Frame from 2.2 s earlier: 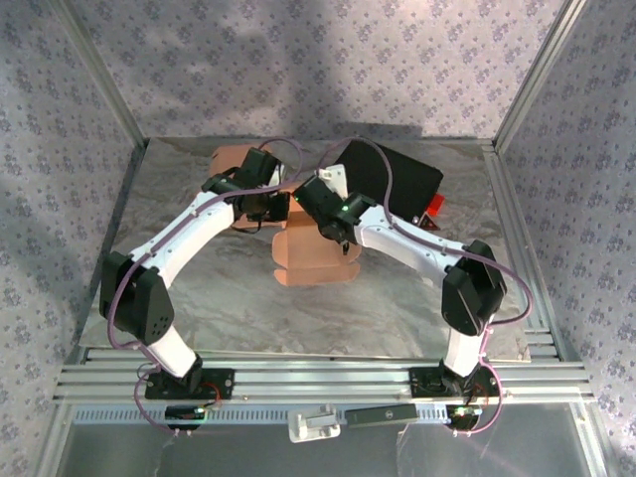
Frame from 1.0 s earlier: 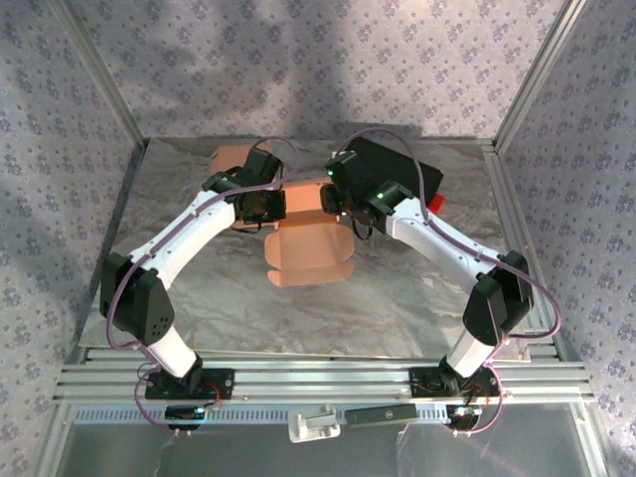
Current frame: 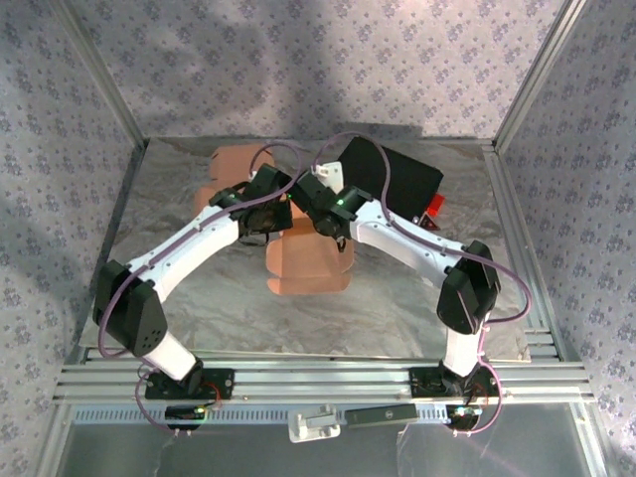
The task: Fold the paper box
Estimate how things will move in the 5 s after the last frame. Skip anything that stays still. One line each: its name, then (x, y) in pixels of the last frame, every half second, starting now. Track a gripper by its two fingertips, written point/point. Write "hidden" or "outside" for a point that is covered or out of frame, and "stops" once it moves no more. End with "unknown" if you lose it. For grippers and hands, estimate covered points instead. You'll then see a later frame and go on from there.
orange paper box: (309, 241) (314, 246) (312, 246) (309, 246) (305, 247) (304, 247) (307, 247) (319, 244) (329, 239) stops
robot's left gripper: (278, 219)/(279, 219) (270, 216)/(290, 213) (274, 207)/(291, 206) (275, 207)/(283, 207) (277, 207)/(278, 207) (270, 207)/(279, 206) (260, 207)/(287, 202) (253, 229)/(275, 219) (269, 269)/(292, 259) (284, 274)/(305, 264) (298, 269)/(311, 263)
robot's right gripper: (338, 202)/(340, 202) (345, 210)/(346, 210) (345, 211)/(346, 210) (341, 212)/(343, 212) (338, 214)/(340, 214) (337, 216)/(339, 216) (341, 218)/(343, 218) (362, 227)/(364, 228) (372, 236)/(374, 237) (375, 241)/(376, 242) (372, 241)/(373, 242)

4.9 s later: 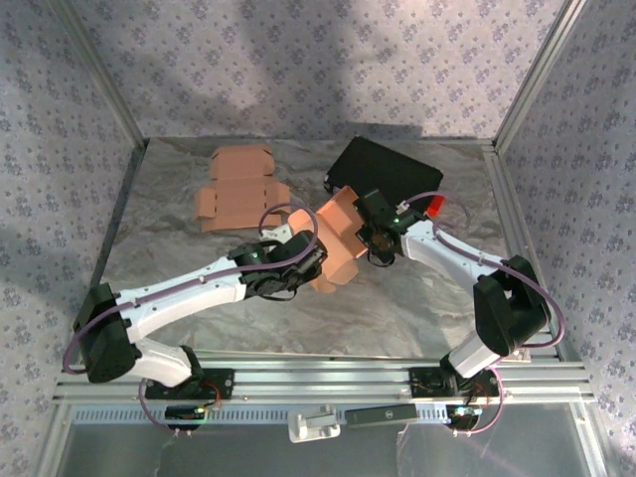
orange paper box: (332, 238) (333, 237) (312, 231) (304, 249) (308, 262) (309, 259) (309, 255) (309, 255) (311, 252) stops
robot's left gripper: (296, 272)/(311, 264) (304, 261)/(304, 261) (291, 246)/(291, 246) (281, 230)/(281, 230) (284, 239)/(284, 239) (294, 211)/(305, 224) (266, 264)/(283, 266) (285, 298)/(299, 296) (287, 296)/(301, 294) (283, 288)/(299, 284) (292, 288)/(302, 286)
robot's right gripper: (373, 241)/(374, 242) (372, 245)/(373, 246) (362, 228)/(383, 248) (365, 214)/(390, 225) (345, 239)/(360, 236) (338, 258)/(353, 253) (336, 260)/(349, 255) (338, 267)/(346, 263) (345, 266)/(347, 265) stops

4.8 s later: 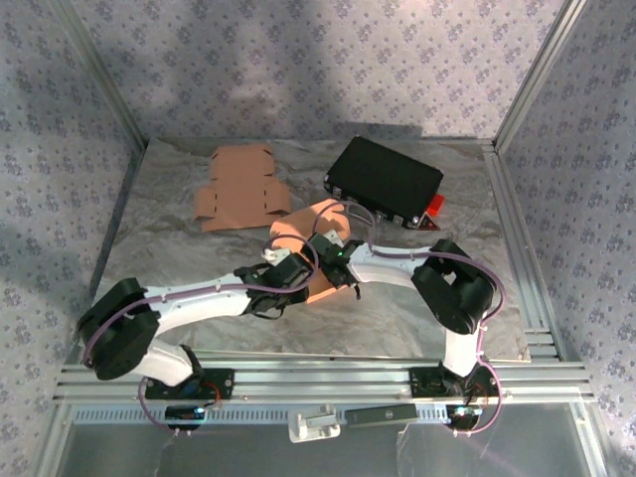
orange paper box: (314, 250) (316, 249) (321, 247) stops
robot's left gripper: (287, 290)/(301, 288) (297, 285)/(304, 283) (304, 281)/(305, 281) stops
robot's right gripper: (348, 266)/(349, 265) (349, 265)/(350, 264) (352, 266)/(356, 264) (356, 255)/(370, 254) (356, 257)/(363, 260) (355, 260)/(359, 262) (354, 256)/(355, 256) (354, 259)/(355, 259) (356, 262)/(356, 262) (353, 261)/(366, 259) (355, 264)/(360, 263)

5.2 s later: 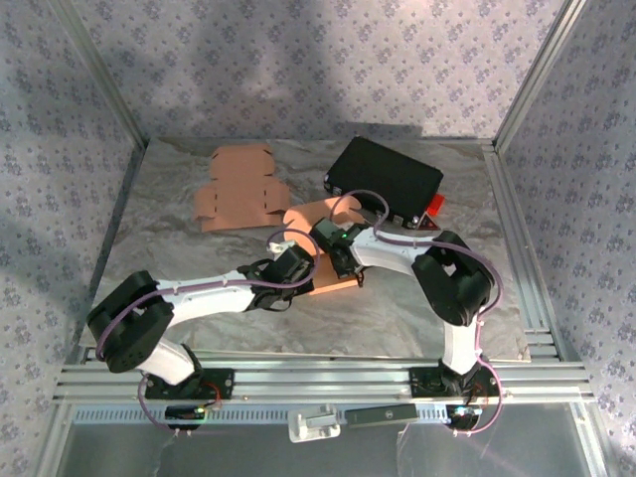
robot's left gripper: (305, 280)/(305, 280) (300, 282)/(306, 281) (292, 284)/(307, 281) (295, 289)/(308, 287) (297, 288)/(309, 286) (289, 279)/(310, 275) (264, 254)/(284, 249) (272, 235)/(291, 233) (280, 241)/(296, 240) (292, 242)/(297, 241) (295, 241)/(295, 241)
robot's right gripper: (357, 263)/(358, 262) (352, 262)/(365, 258) (358, 263)/(373, 262) (356, 273)/(366, 272) (360, 273)/(361, 272) (354, 270)/(369, 266) (372, 237)/(390, 238) (365, 229)/(380, 227) (361, 226)/(372, 225) (359, 227)/(363, 227) (357, 229)/(358, 228)

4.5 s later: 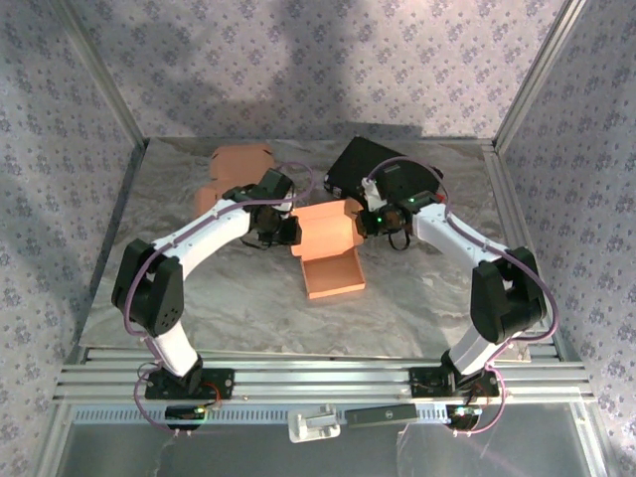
orange paper box: (330, 247) (327, 246) (325, 241) (324, 231) (323, 233) (321, 232) (318, 234) (318, 239) (319, 245) (318, 252) (318, 260)
robot's left gripper: (292, 242)/(297, 241) (295, 241)/(295, 241) (292, 236)/(292, 236) (291, 228)/(291, 228) (290, 229)/(290, 229) (288, 227)/(288, 227) (288, 226)/(288, 226) (291, 226)/(291, 225) (294, 237)/(294, 237) (293, 244)/(295, 243) (294, 254)/(296, 253)
robot's right gripper: (359, 227)/(362, 227) (357, 229)/(358, 229) (359, 233)/(368, 231) (357, 224)/(374, 220) (346, 209)/(360, 204) (346, 211)/(353, 208) (347, 215)/(348, 215) (349, 226)/(349, 226) (350, 235)/(350, 235) (349, 243)/(349, 243) (346, 247)/(346, 247)

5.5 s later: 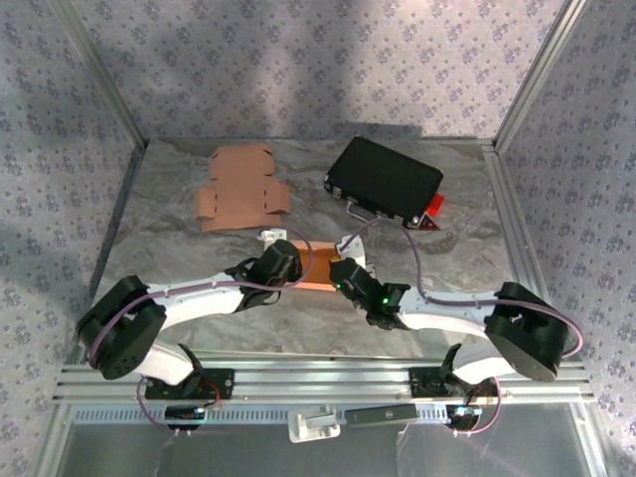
orange paper box: (316, 265) (321, 261) (323, 261) (325, 259) (327, 257) (328, 258) (325, 263) (325, 262) (323, 263) stops
robot's left gripper: (293, 259)/(294, 259) (293, 259)/(293, 259) (293, 259)/(293, 259) (294, 256)/(294, 256) (295, 254)/(296, 254) (299, 255)/(299, 255) (302, 255)/(303, 255) (302, 252)/(303, 252) (301, 258)/(302, 258) (297, 268)/(306, 266) (294, 269)/(313, 264)
robot's right gripper: (337, 259)/(349, 255) (327, 261)/(356, 255) (384, 192)/(408, 207) (350, 218)/(369, 233) (344, 221)/(357, 234) (342, 228)/(353, 239) (345, 242)/(354, 250) (344, 239)/(353, 248) (344, 244)/(352, 252) (341, 251)/(348, 256) (342, 253)/(349, 258)

